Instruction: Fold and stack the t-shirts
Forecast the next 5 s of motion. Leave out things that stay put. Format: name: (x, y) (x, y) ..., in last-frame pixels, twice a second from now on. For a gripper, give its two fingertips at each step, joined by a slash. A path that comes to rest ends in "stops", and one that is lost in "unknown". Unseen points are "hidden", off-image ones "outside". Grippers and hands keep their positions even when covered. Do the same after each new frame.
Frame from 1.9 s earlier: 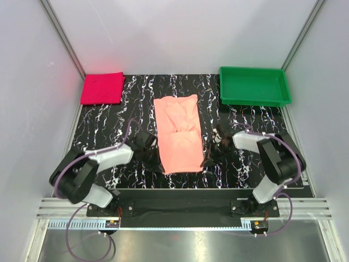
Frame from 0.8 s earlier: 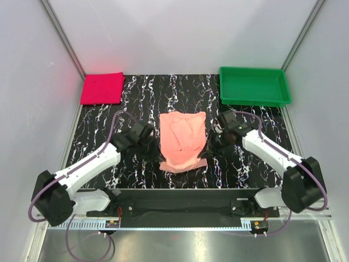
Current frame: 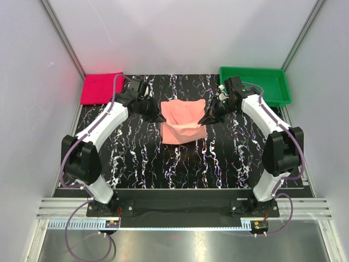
salmon pink t-shirt: (183, 122) (184, 123) (188, 141) (189, 155) (189, 150) (189, 144) (189, 141) (189, 144) (191, 162) (191, 166) (190, 163)
robot's left gripper: (165, 120)/(165, 120) (166, 122)/(166, 122) (168, 172)/(168, 172) (164, 188)/(164, 188) (172, 150)/(172, 150) (175, 130)/(175, 130) (175, 127)/(175, 127) (172, 167)/(172, 167) (162, 190)/(170, 186) (163, 162)/(173, 159) (169, 145)/(176, 142)
robot's right gripper: (200, 124)/(200, 124) (202, 131)/(202, 131) (206, 172)/(206, 172) (209, 191)/(209, 191) (205, 161)/(205, 161) (208, 139)/(208, 139) (208, 131)/(208, 131) (214, 157)/(214, 157) (214, 191)/(215, 191) (206, 158)/(219, 166) (202, 138)/(212, 142)

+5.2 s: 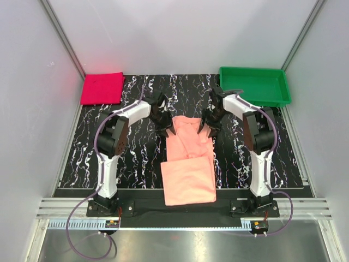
salmon pink t-shirt: (189, 162) (184, 153) (184, 153) (184, 153) (184, 153) (186, 153) (187, 152) (187, 149) stops
robot's left gripper: (168, 136)/(175, 134) (156, 125)/(167, 122) (151, 157)/(160, 155) (155, 160)/(163, 158) (159, 158)/(161, 157) (168, 149)/(168, 149) (169, 149)/(169, 149) (165, 149)/(165, 149) (161, 149)/(165, 148) (166, 149)/(170, 149) (170, 176)/(172, 176)
robot's right gripper: (199, 133)/(208, 137) (197, 127)/(209, 130) (196, 147)/(205, 148) (196, 148)/(204, 150) (198, 149)/(200, 150) (204, 149)/(204, 149) (208, 150)/(208, 150) (208, 145)/(208, 145) (205, 142)/(207, 143) (209, 148)/(215, 149) (208, 177)/(209, 178)

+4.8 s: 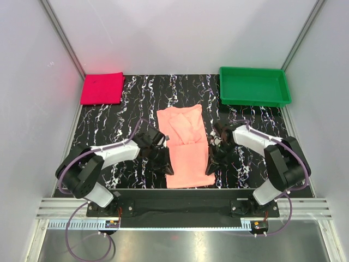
salmon pink t-shirt: (186, 147) (186, 147) (186, 147) (187, 148) (187, 149) (187, 150) (187, 150) (182, 145) (178, 141) stops
robot's left gripper: (172, 173)/(173, 173) (171, 177)/(172, 177) (180, 179)/(181, 178) (172, 186)/(175, 186) (176, 148)/(177, 147) (172, 151)/(174, 150) (168, 145)/(170, 144) (164, 148)/(166, 147) (146, 136)/(157, 134) (148, 182)/(158, 178) (155, 182)/(163, 178)
robot's right gripper: (206, 173)/(207, 174) (211, 183)/(212, 183) (202, 168)/(203, 168) (205, 176)/(208, 178) (200, 141)/(201, 141) (206, 142)/(206, 143) (204, 137)/(206, 138) (200, 141)/(202, 142) (200, 134)/(209, 137) (201, 166)/(213, 170) (201, 172)/(212, 177)

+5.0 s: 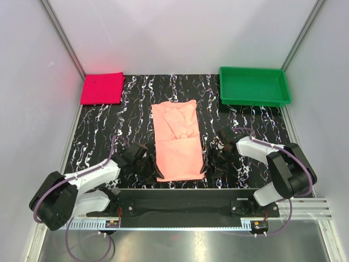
salmon pink t-shirt: (178, 141) (178, 141) (178, 140) (178, 143) (179, 147) (180, 151) (180, 154) (178, 146) (178, 140) (178, 137) (178, 137)
robot's left gripper: (155, 182)/(163, 177) (159, 179)/(160, 179) (163, 171)/(163, 170) (163, 170)/(163, 170) (163, 170)/(163, 170) (159, 183)/(160, 183) (160, 190)/(160, 190) (158, 166)/(159, 166) (157, 149)/(158, 149) (159, 134)/(159, 134) (158, 127)/(158, 127)
robot's right gripper: (201, 172)/(212, 177) (199, 172)/(209, 178) (196, 175)/(205, 183) (195, 172)/(201, 179) (200, 174)/(200, 174) (204, 182)/(204, 182) (205, 187)/(205, 187) (197, 167)/(197, 167) (197, 150)/(197, 150) (195, 137)/(195, 137) (194, 127)/(194, 127)

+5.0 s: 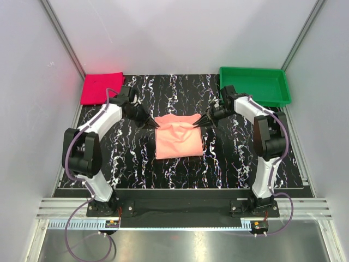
salmon pink t-shirt: (178, 136) (179, 129) (179, 129) (179, 129) (169, 134) (169, 138) (170, 138) (165, 143) (162, 145) stops
robot's left gripper: (158, 126)/(158, 126) (156, 118)/(159, 114) (147, 111)/(156, 105) (155, 145)/(166, 140) (138, 143)/(148, 141) (138, 132)/(149, 130) (159, 149)/(169, 147) (159, 138)/(170, 138) (168, 147)/(181, 150) (169, 149)/(180, 155) (175, 154)/(175, 154)
robot's right gripper: (194, 126)/(194, 126) (191, 111)/(193, 114) (196, 107)/(205, 114) (195, 133)/(205, 140) (178, 158)/(186, 163) (187, 137)/(198, 142) (197, 135)/(198, 136) (184, 158)/(186, 159) (198, 142)/(205, 148) (195, 145)/(198, 148) (190, 146)/(190, 146)

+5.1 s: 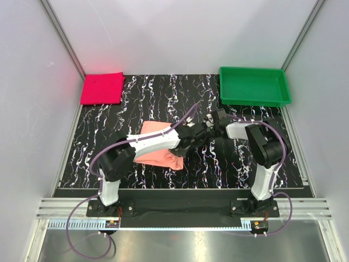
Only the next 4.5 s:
salmon pink t-shirt: (162, 145) (163, 146) (164, 148) (165, 149) (166, 150) (165, 150) (167, 151) (169, 152) stops
robot's left gripper: (175, 153)/(175, 153) (174, 148)/(174, 148) (174, 152)/(174, 152) (179, 156)/(179, 156) (179, 157)/(179, 157) (180, 157)/(180, 157) (185, 160)/(185, 160) (180, 159)/(188, 161) (161, 161)/(164, 161) (162, 165)/(165, 165)
robot's right gripper: (186, 145)/(186, 145) (179, 146)/(179, 146) (177, 145)/(177, 145) (177, 144)/(177, 144) (183, 151)/(183, 151) (178, 155)/(178, 155) (178, 156)/(178, 156) (192, 157)/(195, 160) (183, 154)/(190, 157) (180, 165)/(182, 166)

